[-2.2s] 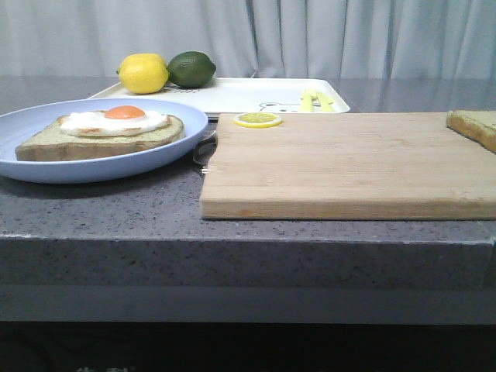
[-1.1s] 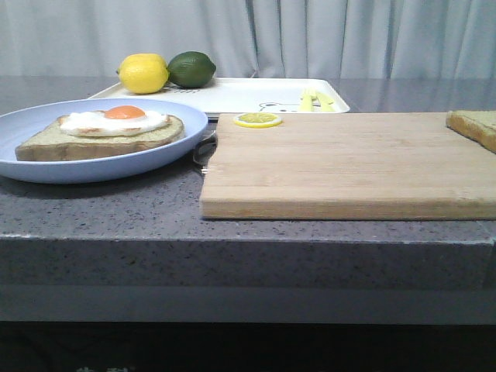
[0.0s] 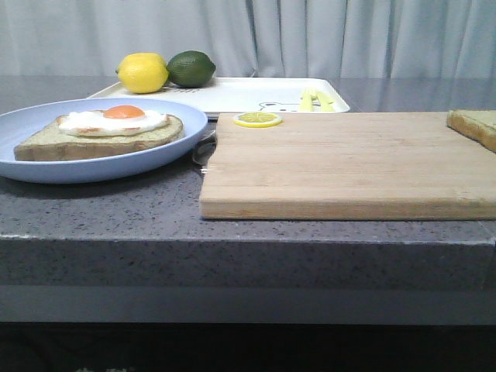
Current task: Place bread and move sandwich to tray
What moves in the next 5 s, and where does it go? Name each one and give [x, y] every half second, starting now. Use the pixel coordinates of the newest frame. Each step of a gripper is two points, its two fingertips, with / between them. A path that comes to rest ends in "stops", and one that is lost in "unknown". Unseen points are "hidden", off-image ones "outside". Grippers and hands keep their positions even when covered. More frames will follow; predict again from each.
plain bread slice: [490, 129] [490, 129] [490, 129] [490, 129] [490, 129] [490, 129] [480, 101] [467, 65] [454, 30] [320, 52] [186, 75]

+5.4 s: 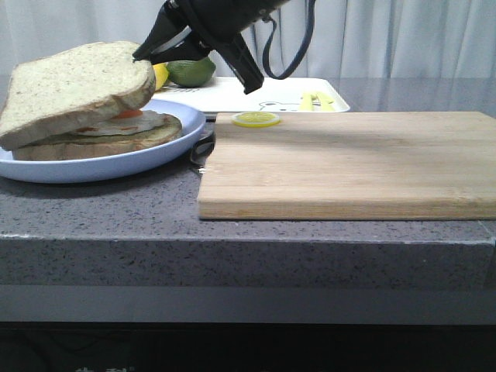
plain bread slice: [77, 93] [82, 100] [81, 109] [83, 112] [83, 112] [83, 112] [83, 112] [83, 112] [83, 112] [85, 112] [88, 96]
light blue plate: [88, 141] [88, 141] [88, 141] [88, 141] [88, 141] [88, 141] [88, 141] [88, 141] [88, 141] [88, 141] [93, 127]
toasted bread slice: [99, 139] [99, 139] [99, 139] [99, 139] [99, 139] [99, 139] [99, 139] [99, 139] [99, 139] [99, 139] [102, 125]
left gripper: outside outside outside outside outside outside outside outside [11, 109]/[0, 136] [25, 120]/[10, 141] [26, 98]/[10, 119]
right gripper: [133, 57]/[146, 63] [138, 59]/[159, 75] [146, 45]/[179, 75] outside outside outside outside outside outside outside outside

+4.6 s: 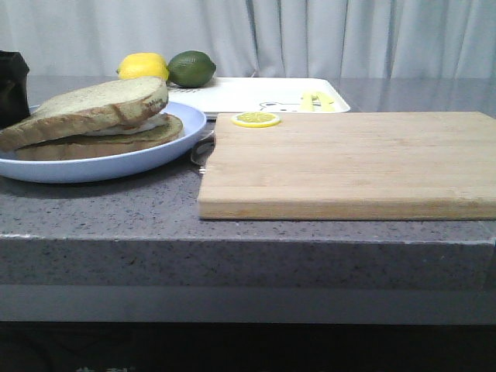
plain bread slice: [85, 112] [89, 93] [93, 74] [132, 19] [199, 15] [215, 48] [217, 59] [218, 66] [217, 74] stops
light blue plate: [88, 141] [93, 124] [99, 106] [137, 44] [200, 37] [216, 67] [217, 77] [218, 83] [219, 91] stops
toasted bread slice: [99, 139] [102, 122] [105, 105] [144, 42] [208, 38] [223, 70] [224, 80] [224, 85] [223, 90] stops
left gripper: [28, 122]/[12, 143] [26, 93]/[9, 114] [24, 63]/[7, 86] [54, 21]/[39, 32] [136, 26]/[121, 32] [161, 56]/[147, 62] [164, 62]/[150, 69] [166, 58]/[149, 67] [160, 32]/[134, 44] [136, 2]/[119, 9] outside

